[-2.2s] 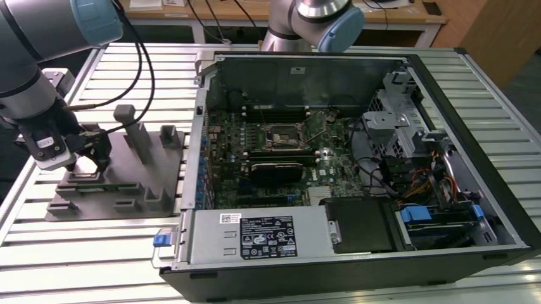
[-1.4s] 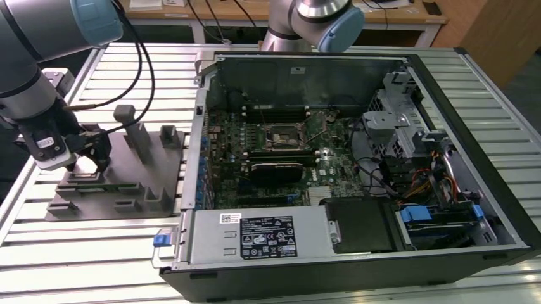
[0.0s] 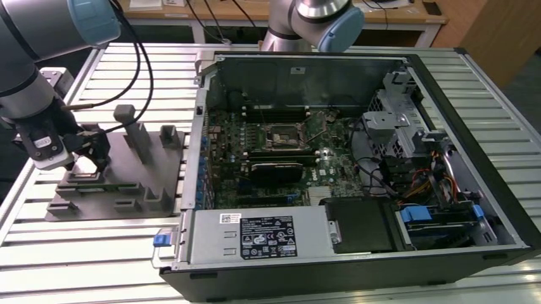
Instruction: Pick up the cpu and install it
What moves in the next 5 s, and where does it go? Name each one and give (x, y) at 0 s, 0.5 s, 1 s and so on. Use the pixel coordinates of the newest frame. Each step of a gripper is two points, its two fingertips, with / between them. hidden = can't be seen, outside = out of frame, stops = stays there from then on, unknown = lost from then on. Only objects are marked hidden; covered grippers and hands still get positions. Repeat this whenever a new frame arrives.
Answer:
silver square CPU: (86, 166) (86, 166) (86, 166) (86, 166) (86, 166) (86, 166) (86, 166) (85, 165) (83, 164) (81, 161) (77, 156)
gripper: (103, 166)/(75, 166) (103, 166)/(74, 166) (101, 166)/(78, 167) (101, 166)/(78, 167) (101, 166)/(78, 167) (102, 166)/(77, 166) (102, 166)/(75, 166) (101, 166)/(76, 166) (101, 166)/(77, 166) (97, 161)/(73, 161) (93, 156)/(69, 156)

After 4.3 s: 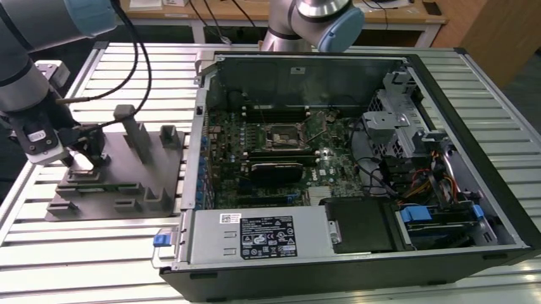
silver square CPU: (83, 163) (79, 158) (74, 153) (70, 148) (66, 143) (61, 137) (56, 131) (50, 125) (44, 119) (38, 112) (32, 105)
gripper: (98, 163)/(75, 163) (94, 158)/(70, 158) (90, 153)/(66, 153) (87, 148)/(62, 148) (83, 143)/(58, 143) (80, 138)/(53, 138) (75, 132)/(48, 132) (70, 126)/(43, 126) (65, 119)/(37, 119) (60, 112)/(31, 112) (55, 106)/(25, 105)

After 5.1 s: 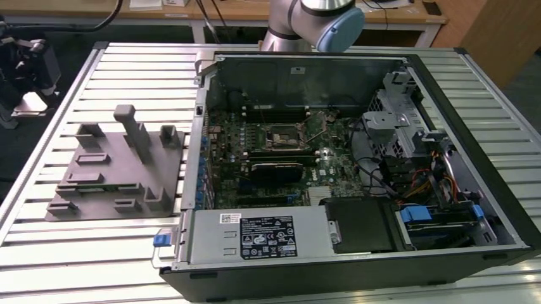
silver square CPU: (30, 104) (25, 97) (20, 91) (13, 83) (7, 74) (7, 73) (8, 73) (16, 73) (26, 73) (37, 73) (48, 73)
gripper: (55, 104)/(24, 104) (50, 98)/(19, 98) (45, 91)/(14, 91) (39, 83)/(7, 83) (34, 75)/(0, 75) (32, 73)/outside (34, 73)/(0, 73) (41, 73)/(8, 73) (50, 73)/(16, 73) (60, 73)/(26, 73) (71, 73)/(38, 73)

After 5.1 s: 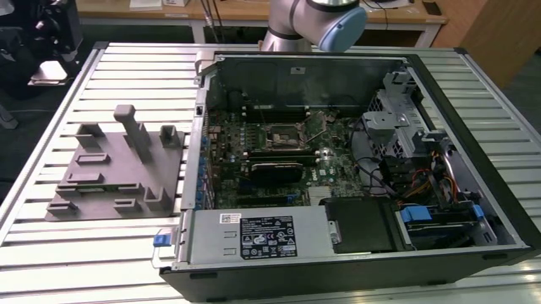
silver square CPU: (50, 73) (62, 73) (74, 73) (86, 73) (98, 73) (109, 73) (118, 73) (127, 73) (137, 73) (147, 73) (158, 73)
gripper: (73, 73)/(40, 73) (85, 73)/(51, 73) (96, 73)/(63, 73) (108, 73)/(75, 73) (119, 73)/(87, 73) (130, 73)/(97, 73) (139, 73)/(107, 73) (147, 73)/(115, 73) (156, 73)/(124, 73) (166, 73)/(134, 73) (177, 73)/(145, 73)

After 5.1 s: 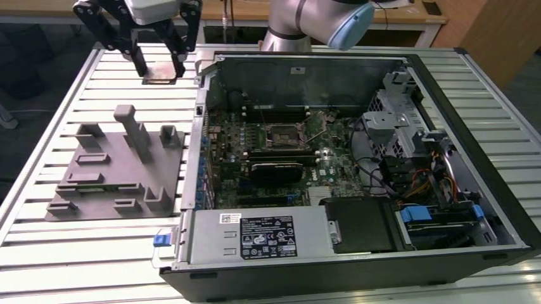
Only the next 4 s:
silver square CPU: (160, 73) (172, 73) (183, 73) (193, 72) (204, 72) (216, 72) (229, 73) (239, 78) (245, 80)
gripper: (179, 73)/(147, 73) (191, 74)/(159, 73) (201, 74)/(170, 73) (211, 74)/(180, 73) (221, 74)/(189, 73) (232, 74)/(201, 73) (245, 76)/(214, 75) (256, 79)/(225, 78) (264, 84)/(235, 83)

